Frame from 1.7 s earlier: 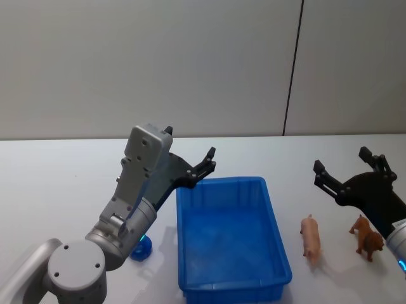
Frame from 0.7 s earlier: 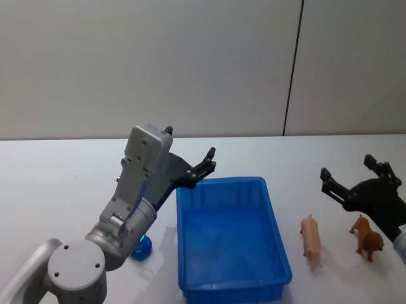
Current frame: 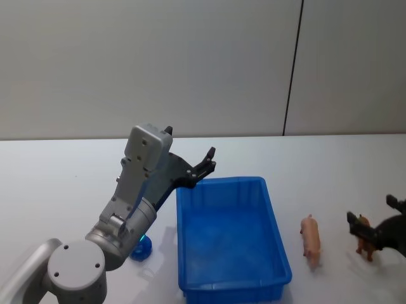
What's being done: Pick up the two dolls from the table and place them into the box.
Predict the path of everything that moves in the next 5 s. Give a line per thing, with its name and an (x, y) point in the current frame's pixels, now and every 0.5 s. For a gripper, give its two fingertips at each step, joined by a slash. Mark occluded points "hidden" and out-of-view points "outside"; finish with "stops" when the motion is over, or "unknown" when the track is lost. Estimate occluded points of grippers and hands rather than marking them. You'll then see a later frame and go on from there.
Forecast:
brown toy lion: (367, 237) (367, 237) (365, 237) (364, 229) (352, 208) (332, 182) (296, 210) (259, 238) (237, 255) stops
robot's right gripper: (349, 218)/(386, 201) (355, 247)/(390, 229) (356, 258)/(379, 245) (361, 245)/(374, 239) (357, 226)/(370, 219) (331, 203)/(344, 194) (289, 199)/(300, 188) (246, 214)/(261, 194) (248, 217)/(274, 185) (283, 221)/(311, 194) (304, 236)/(334, 211)

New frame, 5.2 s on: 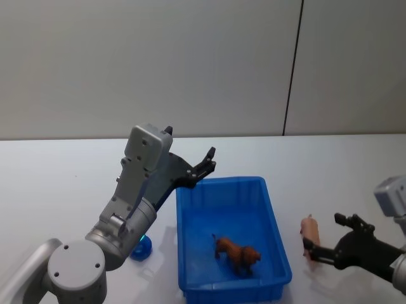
pink toy pig: (311, 240) (311, 240) (307, 234) (306, 221) (292, 199) (268, 172) (249, 162) (244, 182) (246, 225) (247, 250) (247, 250)
robot's right gripper: (306, 245)/(335, 221) (302, 257)/(328, 235) (306, 251)/(321, 239) (311, 241)/(319, 235) (307, 209)/(316, 202) (283, 176)/(292, 168) (254, 182)/(262, 173) (252, 194)/(259, 185) (247, 210)/(263, 189) (261, 191)/(287, 163) (294, 189)/(323, 162)

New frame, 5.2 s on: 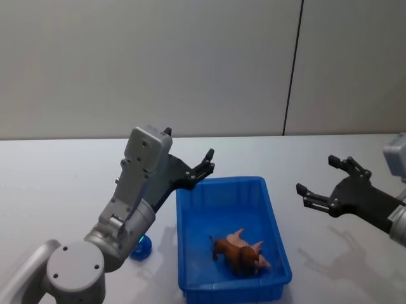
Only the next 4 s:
round blue toy: (139, 246) (139, 246) (139, 246) (139, 246) (139, 246) (137, 245) (142, 230) (162, 198) (174, 179)
robot's left gripper: (169, 130)/(209, 150) (141, 156)/(182, 176) (117, 197)/(157, 216) (117, 215)/(153, 235) (119, 224)/(153, 243) (124, 232)/(148, 245) (125, 226)/(142, 236) (141, 187)/(155, 196) (183, 163)/(204, 179)
robot's right gripper: (300, 190)/(330, 163) (308, 190)/(338, 164) stops

